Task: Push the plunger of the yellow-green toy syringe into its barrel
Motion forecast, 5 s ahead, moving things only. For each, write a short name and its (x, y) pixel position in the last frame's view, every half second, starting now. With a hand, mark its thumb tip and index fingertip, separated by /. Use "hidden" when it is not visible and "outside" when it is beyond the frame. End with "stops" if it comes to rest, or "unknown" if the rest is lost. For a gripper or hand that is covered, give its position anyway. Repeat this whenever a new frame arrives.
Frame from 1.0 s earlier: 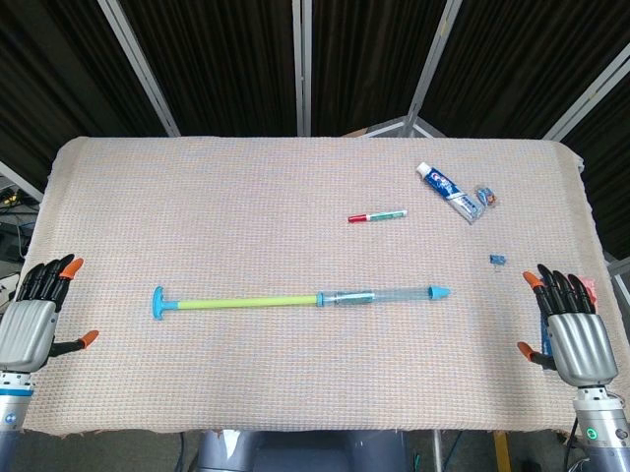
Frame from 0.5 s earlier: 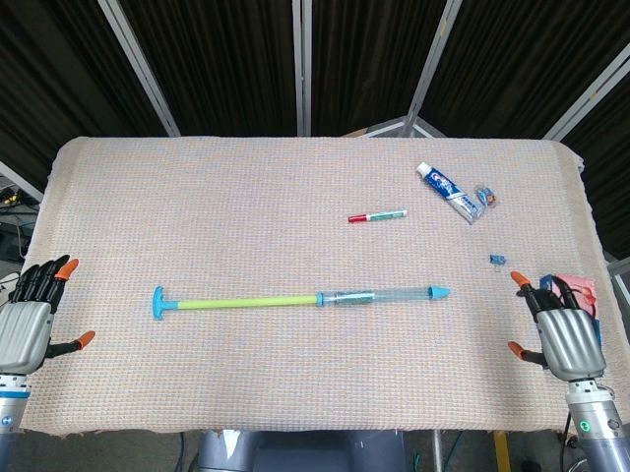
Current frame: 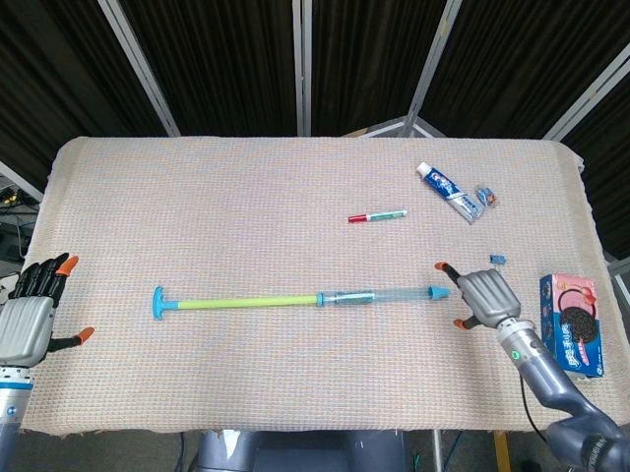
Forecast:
left robot hand: (93, 328)/(77, 258) (93, 328)/(79, 258) (93, 328)/(78, 258) (96, 328)/(82, 258) (136, 315)/(141, 270) (173, 310)/(179, 289) (174, 312)/(178, 296) (177, 313)/(180, 299) (178, 310)/(181, 297) (192, 304)/(195, 293) (209, 303)/(212, 293)
right robot hand: (455, 322)/(436, 265) (413, 311)/(401, 280) (416, 304)/(407, 281) (413, 303)/(408, 288) (417, 304)/(413, 290) (416, 304)/(413, 290) (418, 305)/(413, 291) (417, 306)/(412, 292) (417, 307)/(412, 292) (407, 307)/(402, 292) (393, 308)/(389, 293)

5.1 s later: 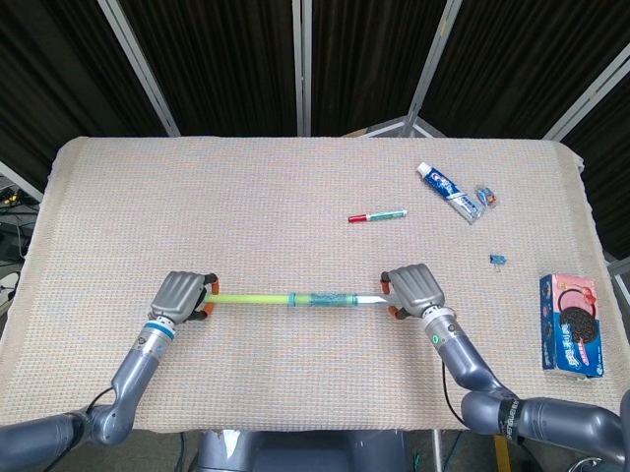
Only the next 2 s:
left robot hand: (213, 303)/(216, 293) (228, 303)/(231, 293) (241, 305)/(244, 295) (244, 307)/(248, 295) (225, 303)/(232, 263)
right robot hand: (390, 308)/(386, 293) (378, 309)/(373, 294) (370, 309)/(365, 295) (369, 310)/(364, 295) (387, 310)/(373, 267)

